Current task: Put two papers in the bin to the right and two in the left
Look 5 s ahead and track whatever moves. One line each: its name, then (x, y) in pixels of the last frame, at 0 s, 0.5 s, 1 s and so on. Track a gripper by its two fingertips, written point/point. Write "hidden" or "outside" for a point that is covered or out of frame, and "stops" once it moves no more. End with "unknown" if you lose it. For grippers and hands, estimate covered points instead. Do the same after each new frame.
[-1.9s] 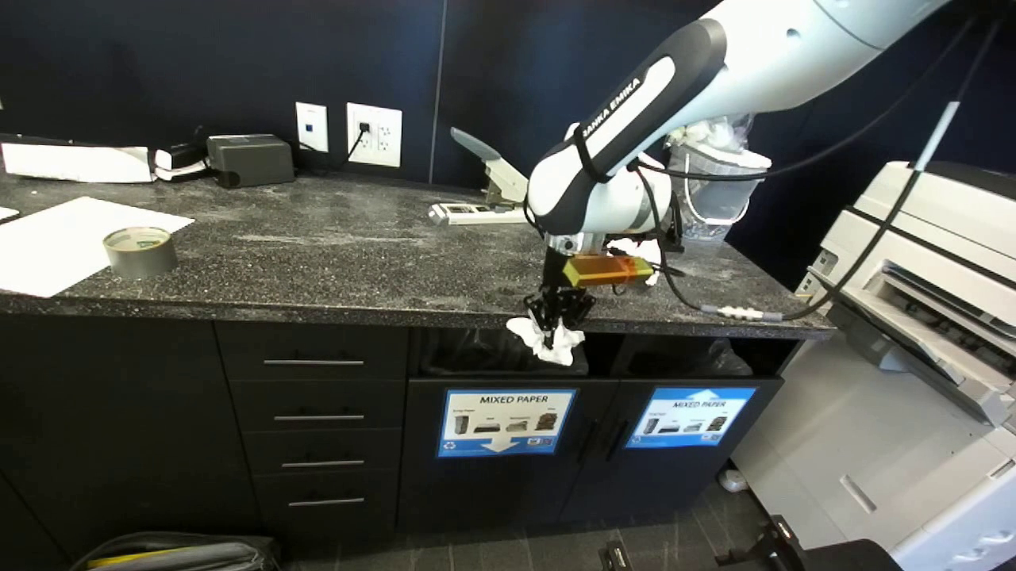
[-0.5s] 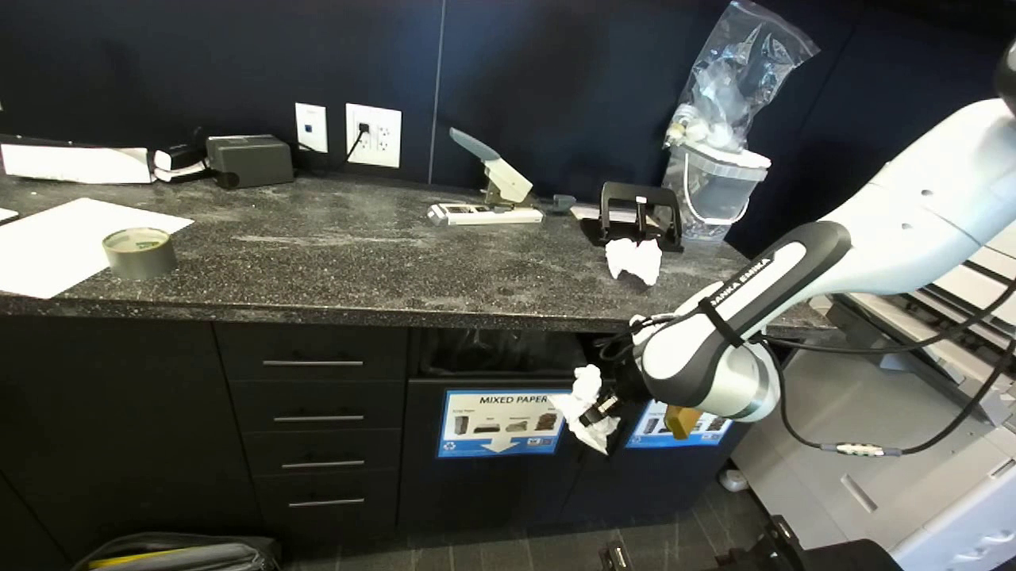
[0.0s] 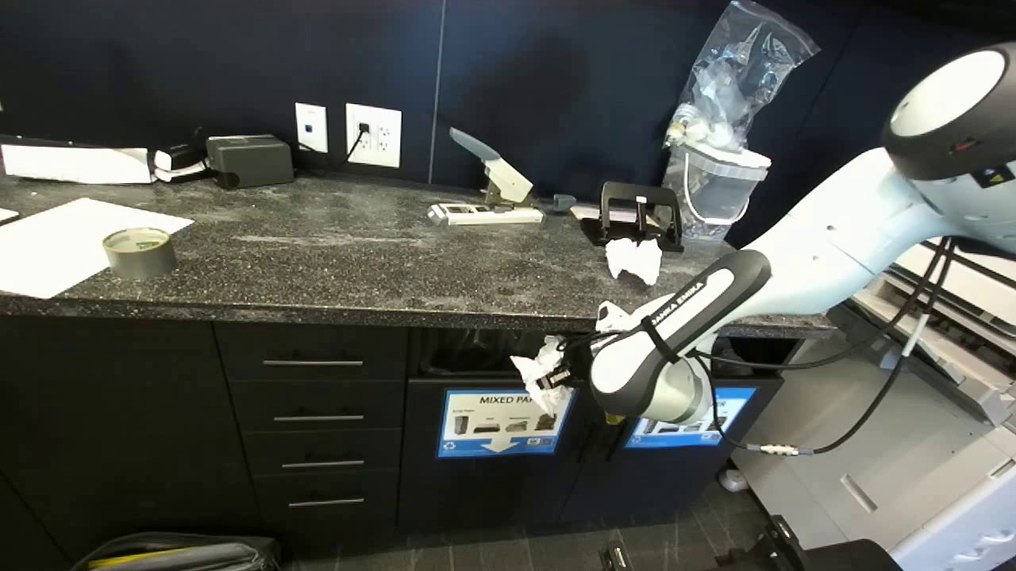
crumpled white paper: (543, 374) (546, 361) (532, 357) (521, 352) hidden hidden hidden hidden hidden hidden hidden
gripper: (542, 382)/(539, 384) (543, 363)/(539, 364) (529, 356)/(525, 357) (517, 347)/(513, 348) (513, 346)/(508, 347) (524, 346)/(498, 347) (533, 351)/(499, 352) (543, 356)/(509, 359) (564, 375)/(523, 377) (561, 376)/(514, 379) (606, 283)/(559, 282)

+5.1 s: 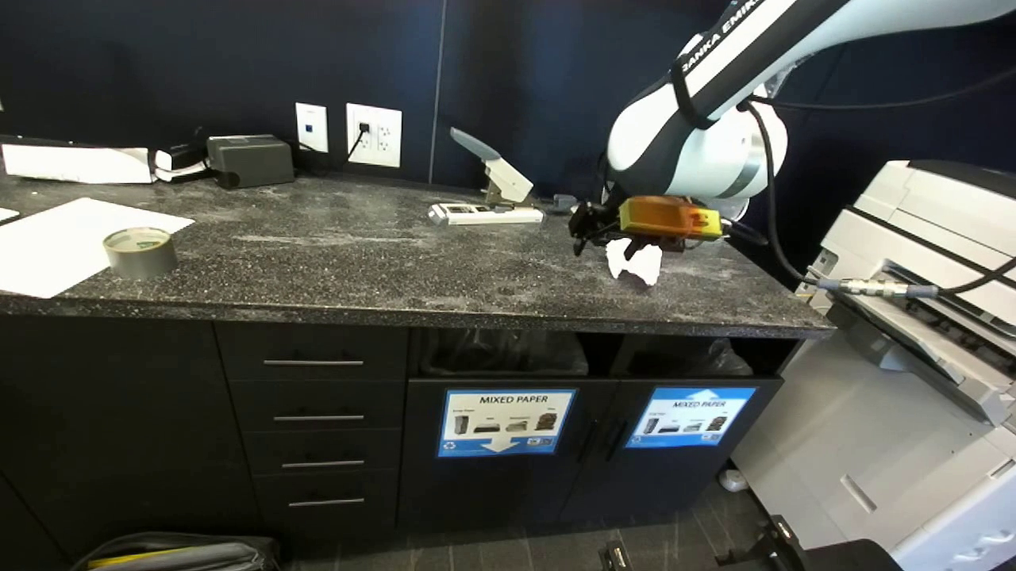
crumpled white paper: (633, 260) (633, 260) (633, 260) (633, 260) (633, 260) (633, 262) (636, 266) (643, 271) (651, 276) (662, 284) (677, 294)
gripper: (622, 258)/(576, 254) (661, 231)/(619, 220) (651, 238)/(612, 226) (681, 250)/(642, 239) (670, 256)/(633, 244) (655, 265)/(619, 253) (647, 275)/(619, 267) (640, 278)/(631, 276) (648, 285)/(645, 285) (657, 292)/(655, 292) (672, 302)/(669, 302)

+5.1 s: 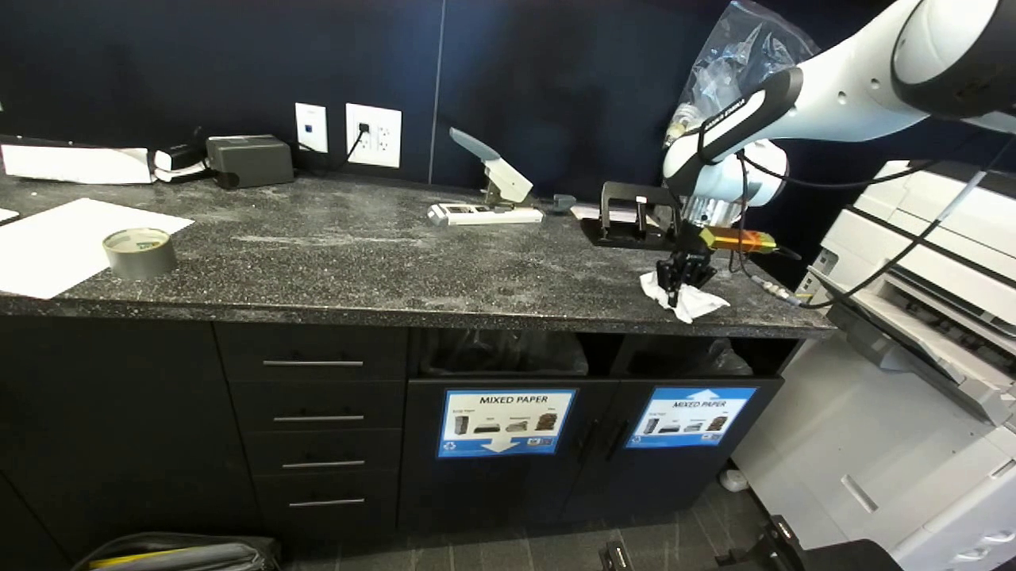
crumpled white paper: (681, 297) (706, 324) (736, 367) (746, 390) (736, 386) (721, 376) (707, 364) (699, 360) (692, 357) stops
gripper: (676, 306)/(673, 306) (699, 332)/(696, 332) (729, 377)/(726, 377) (743, 404)/(742, 405) (733, 399)/(731, 400) (714, 388)/(713, 389) (698, 368)/(697, 369) (695, 361)/(693, 361) (682, 352)/(680, 352) stops

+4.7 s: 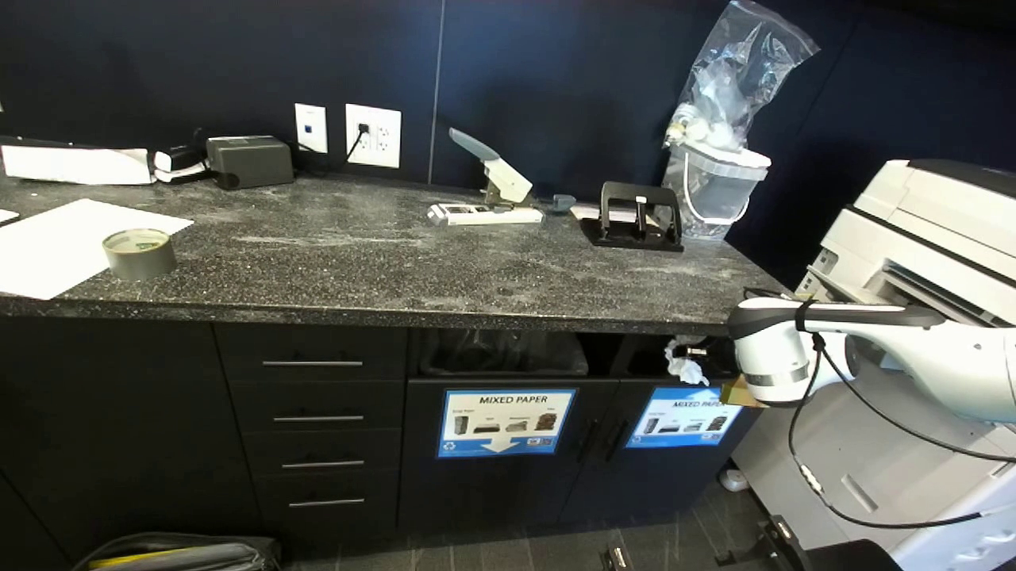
crumpled white paper: (686, 360) (684, 360) (681, 359) (677, 359) (675, 358) (672, 358) (666, 358) (657, 357) hidden hidden hidden
gripper: (676, 353)/(674, 353) (674, 353)/(672, 352) (675, 352)/(673, 351) (665, 361)/(663, 360) (665, 360)/(663, 359) (673, 368)/(657, 363) (684, 371)/(659, 370) (681, 359)/(656, 367) (668, 348)/(641, 358) (684, 357)/(653, 362) (708, 351)/(673, 354)

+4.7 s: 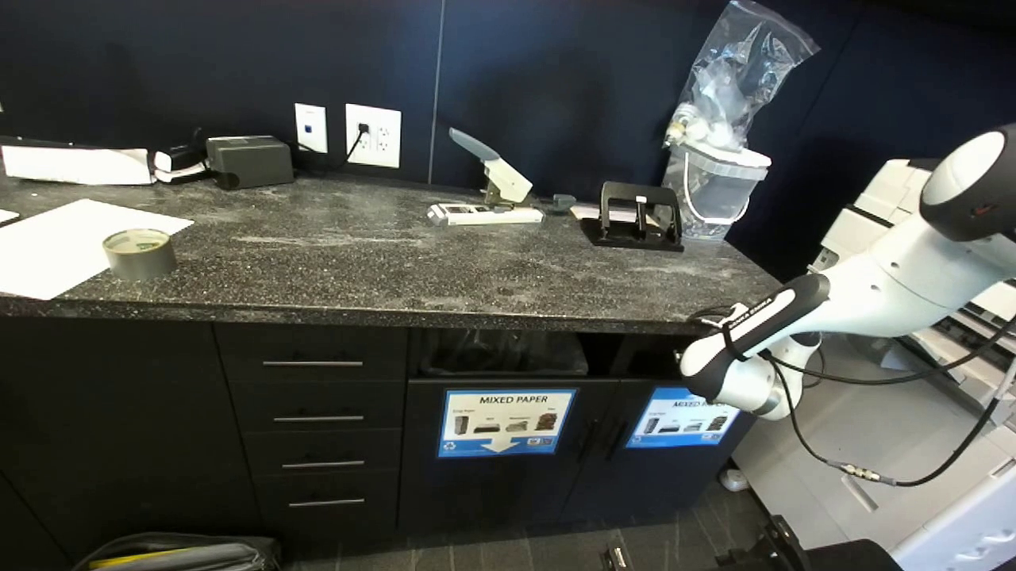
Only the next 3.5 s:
gripper: (693, 358)/(660, 362) (715, 351)/(679, 354) (740, 356)/(698, 360) (718, 328)/(672, 331) (743, 319)/(695, 318) (784, 279)/(740, 290) (790, 237)/(742, 262) (786, 238)/(737, 262)

